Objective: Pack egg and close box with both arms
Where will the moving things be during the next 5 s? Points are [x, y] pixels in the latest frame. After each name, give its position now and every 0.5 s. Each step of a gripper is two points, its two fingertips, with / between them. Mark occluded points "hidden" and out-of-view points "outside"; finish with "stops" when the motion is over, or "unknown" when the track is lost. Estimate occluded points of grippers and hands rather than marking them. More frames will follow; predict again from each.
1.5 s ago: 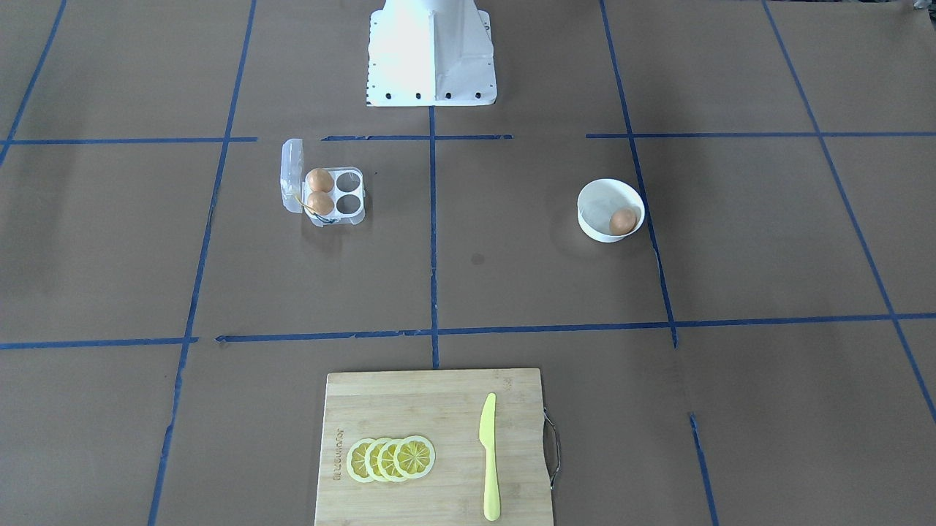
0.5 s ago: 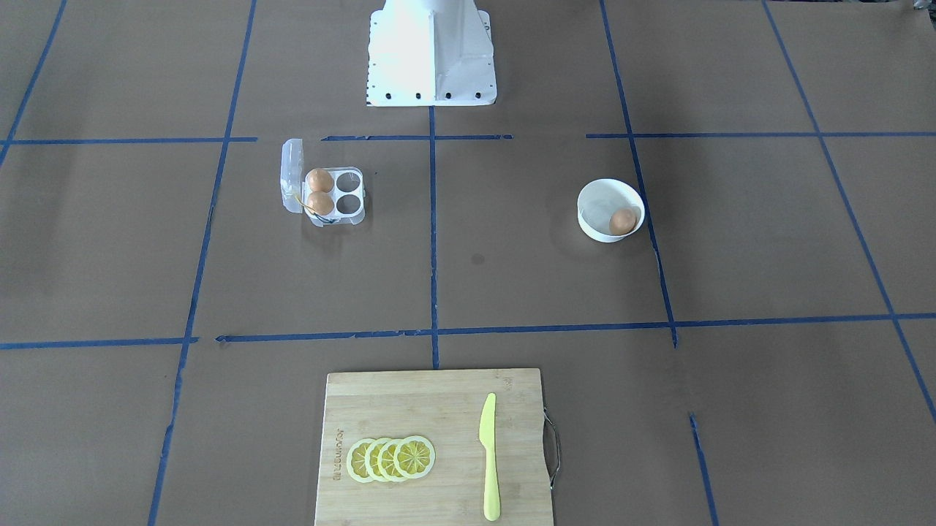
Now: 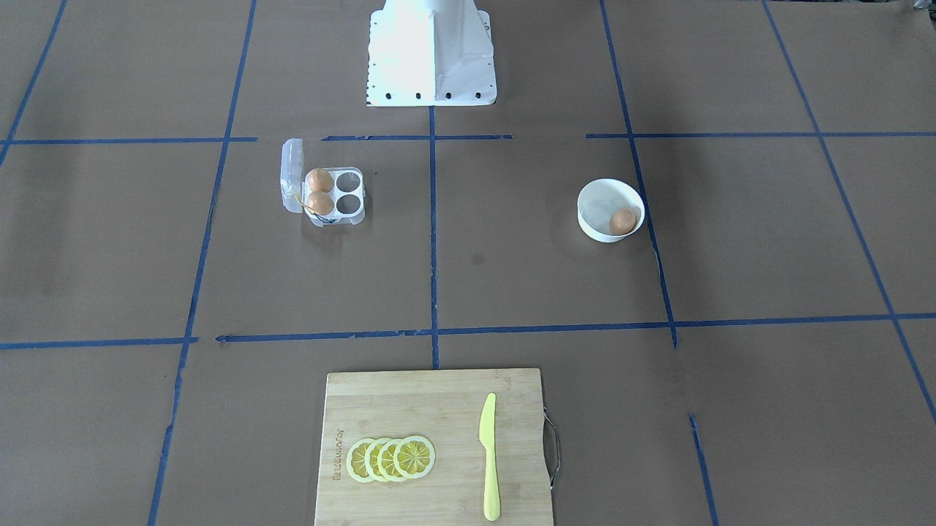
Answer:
robot's left gripper: outside outside outside/[917, 203] [814, 230]/[761, 205] [687, 212]/[649, 199] [636, 208]/[599, 197] [624, 206]/[589, 194] [629, 211]/[595, 199] [632, 214]/[597, 202] [631, 217]/[596, 205] [627, 220]/[592, 209]

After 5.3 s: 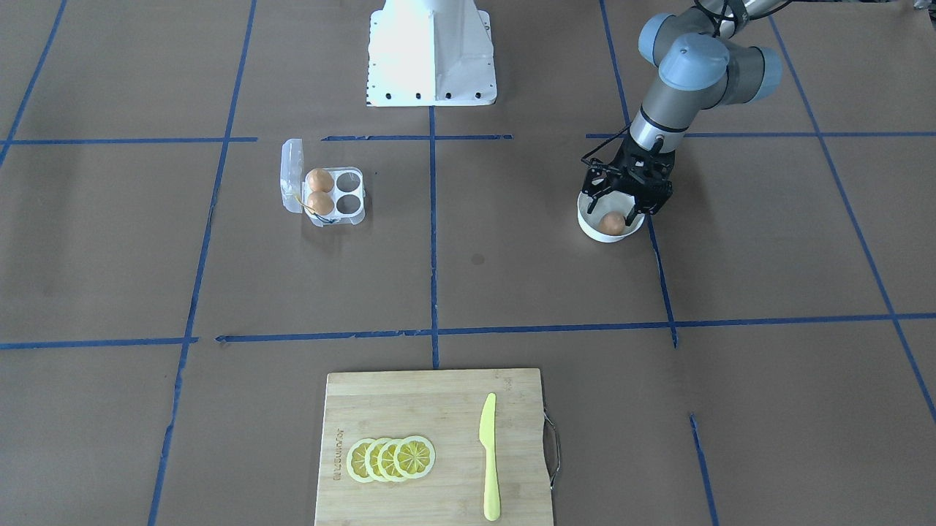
brown egg: [613, 222] [611, 222] [606, 221] [601, 219] [605, 208] [601, 199] [537, 206] [472, 202] [406, 188] [357, 177] [346, 173]
robot's left gripper: [626, 222]/[591, 211] [624, 226]/[589, 214] [619, 229]/[585, 218] [613, 229]/[586, 220] [614, 225]/[591, 216] [617, 210]/[593, 198] [553, 222]/[530, 205] [487, 211]/[468, 188] [411, 195]/[397, 173] [360, 193]/[347, 172] [346, 188]/[335, 168]

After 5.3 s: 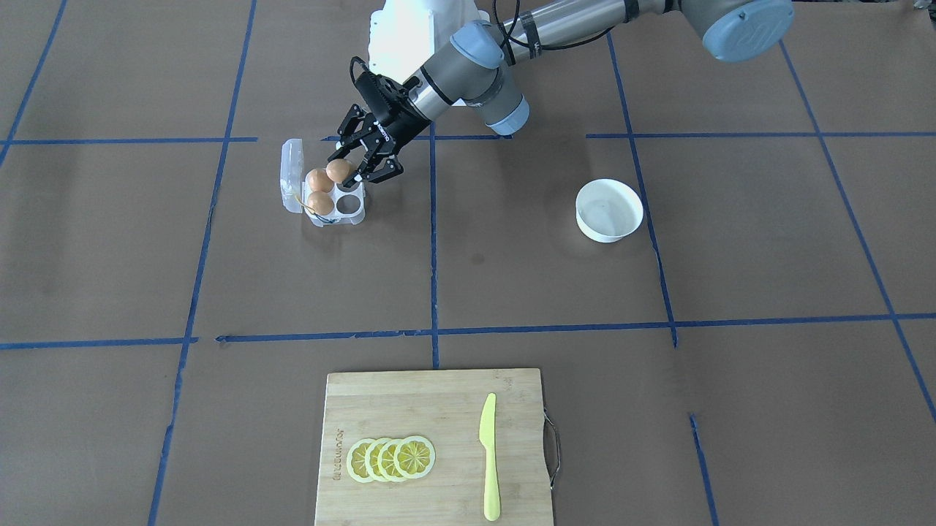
robot's left gripper: [345, 184]/[333, 164] [344, 182]/[332, 162] [344, 182]/[330, 158] [350, 184]/[326, 145] [391, 192]/[357, 155] [525, 217]/[475, 186] [719, 243]/[657, 221] [935, 228]/[869, 212] outside outside outside
robot's right gripper: outside outside outside outside outside outside outside outside outside [38, 180]/[19, 185] [172, 173]/[172, 173]

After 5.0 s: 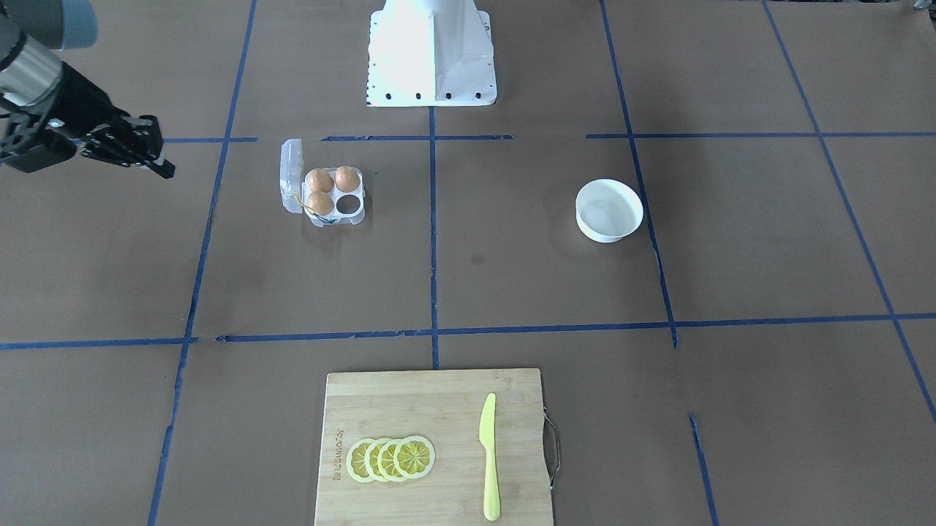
robot's right gripper: [178, 173]/[178, 173] [314, 177]/[314, 177] [336, 182]/[336, 182] [281, 195]/[279, 195] [171, 215]/[129, 220] outside outside outside stops

